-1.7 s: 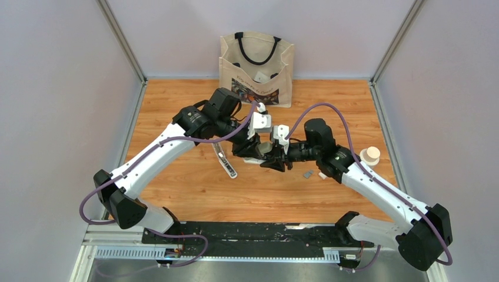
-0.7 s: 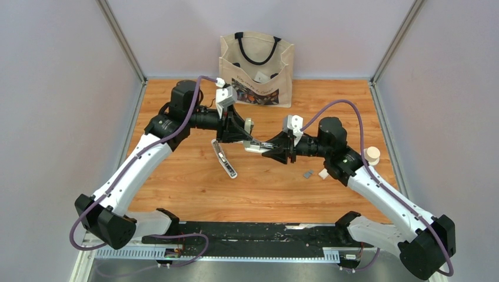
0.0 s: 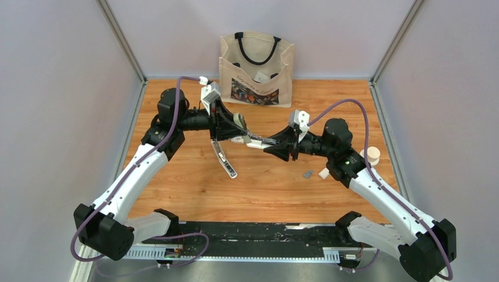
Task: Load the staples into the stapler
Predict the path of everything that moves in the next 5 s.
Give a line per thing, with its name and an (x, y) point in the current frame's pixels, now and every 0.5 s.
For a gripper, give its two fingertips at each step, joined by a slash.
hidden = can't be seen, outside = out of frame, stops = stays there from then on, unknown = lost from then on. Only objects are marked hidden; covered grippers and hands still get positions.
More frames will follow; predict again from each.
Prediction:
green and white stapler: (254, 136) (255, 136) (258, 134) (262, 131) (264, 133) (263, 137) (263, 140) (262, 142) (262, 143) hidden hidden
robot's left gripper: (245, 125)/(246, 130) (246, 125)/(247, 131) (246, 123)/(248, 131) (244, 124)/(247, 134) (215, 119)/(221, 130) (183, 129)/(194, 138) (180, 136)/(192, 145) stops
robot's right gripper: (265, 147)/(267, 140) (265, 147)/(267, 140) (266, 146)/(269, 139) (270, 145)/(273, 139) (272, 146)/(277, 141) (270, 153)/(275, 148) (271, 154)/(275, 150) (269, 154)/(274, 150) (268, 154)/(273, 150) stops

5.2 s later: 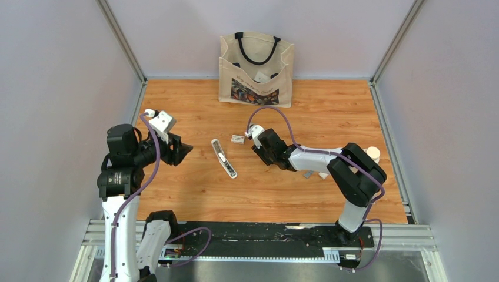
robot's left gripper: (181, 138)/(192, 146) (181, 137)/(192, 146) (181, 137)/(192, 146) (181, 137)/(192, 146) (178, 138)/(194, 150) (173, 148)/(191, 161) stops
robot's right gripper: (264, 157)/(268, 152) (264, 157)/(268, 153) (263, 159)/(268, 153) (261, 160)/(271, 151) (272, 154)/(285, 140) (300, 165)/(313, 151) (308, 167)/(320, 152) (307, 170)/(319, 155) (306, 167)/(318, 152) (305, 170)/(317, 155) (305, 178)/(315, 163)

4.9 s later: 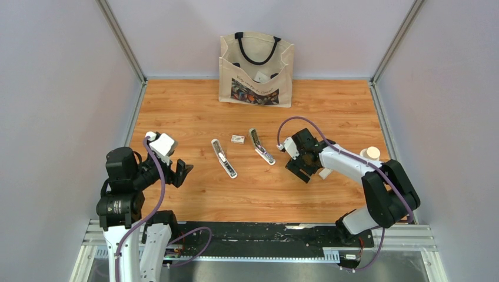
robot's right gripper: (305, 178)/(315, 163) (309, 167)/(313, 150) (310, 184)/(303, 170) (310, 185)/(303, 176) (310, 181)/(306, 176) (309, 181)/(306, 177) (300, 182)/(299, 179) (303, 184)/(299, 176) (307, 185)/(303, 177) (305, 184)/(302, 178) (304, 182)/(303, 179)

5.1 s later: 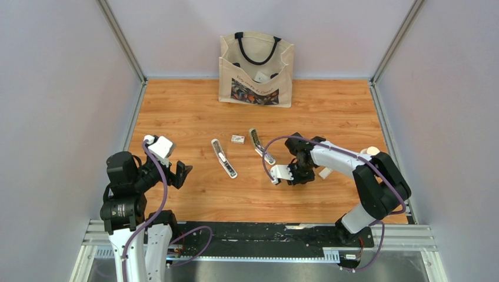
robot's right gripper: (303, 183)/(302, 180) (291, 178)/(291, 176) (271, 156)/(272, 154) (265, 150)/(266, 149) stops

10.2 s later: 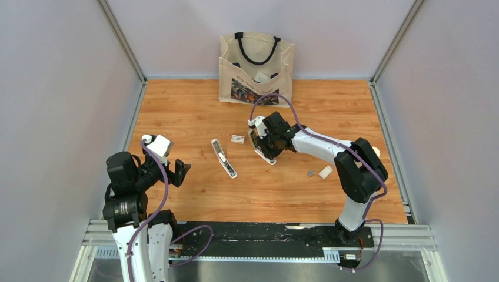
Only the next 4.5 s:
robot's right gripper: (266, 156)/(269, 153) (278, 144)/(284, 138) (313, 172)/(319, 166) (316, 171)/(321, 164) (312, 170)/(317, 163) (312, 169)/(317, 161) (313, 164)/(319, 156) (307, 164)/(312, 157) (307, 177)/(310, 170) (307, 178)/(309, 172)

